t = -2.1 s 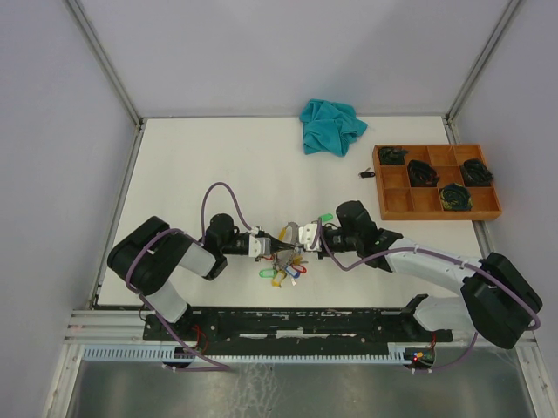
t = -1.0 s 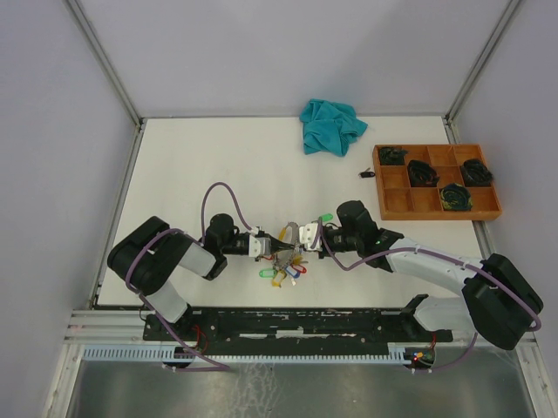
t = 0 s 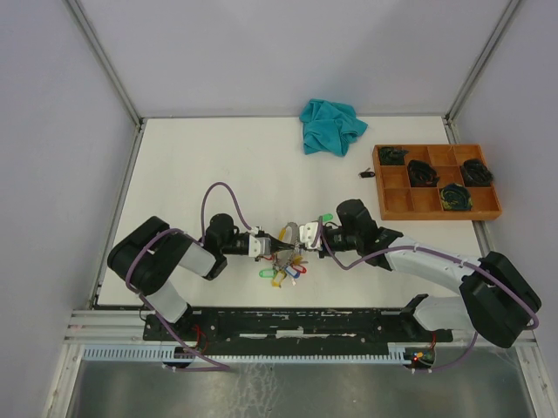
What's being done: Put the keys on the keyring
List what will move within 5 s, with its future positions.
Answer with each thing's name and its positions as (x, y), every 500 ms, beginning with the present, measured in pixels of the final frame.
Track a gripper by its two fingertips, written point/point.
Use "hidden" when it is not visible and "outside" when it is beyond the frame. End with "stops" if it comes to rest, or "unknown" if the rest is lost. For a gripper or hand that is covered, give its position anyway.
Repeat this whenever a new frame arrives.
robot's left gripper: (293, 247)/(293, 247) (293, 248)/(293, 248) (293, 248)/(293, 248) (293, 248)/(293, 248) (293, 247)/(293, 247) (293, 246)/(293, 246) (294, 239)/(294, 239) (294, 235)/(294, 237) (295, 234)/(295, 240) (299, 240)/(299, 241) (299, 239)/(299, 239)

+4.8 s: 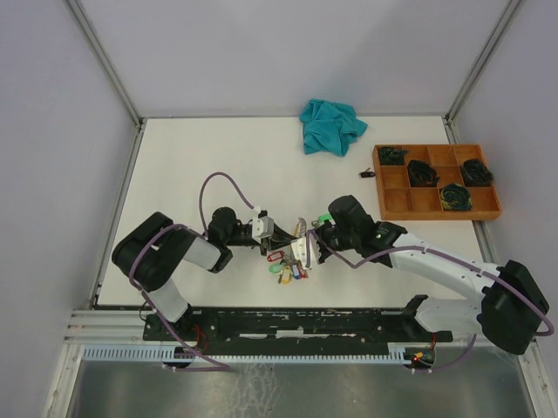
key with red tag: (276, 256) (277, 256) (277, 256) (279, 255) (280, 255) (280, 255) (280, 255) (279, 255) (278, 254) (268, 255) (261, 256)
robot's left gripper: (299, 240)/(299, 240) (298, 238)/(298, 238) (297, 236)/(297, 238) (297, 236)/(298, 241) (300, 239)/(300, 241) (301, 240)/(301, 240) (300, 239)/(300, 239) (298, 238)/(298, 238) (296, 230)/(296, 232) (281, 204)/(287, 212) (238, 179)/(263, 189)
robot's right gripper: (302, 240)/(302, 240) (302, 243)/(302, 243) (304, 239)/(304, 239) (303, 240)/(303, 240) (302, 240)/(302, 240) (304, 239)/(304, 239) (307, 243)/(307, 243) (301, 242)/(301, 242) (303, 238)/(303, 238) (307, 245)/(308, 244) (321, 234)/(338, 215)

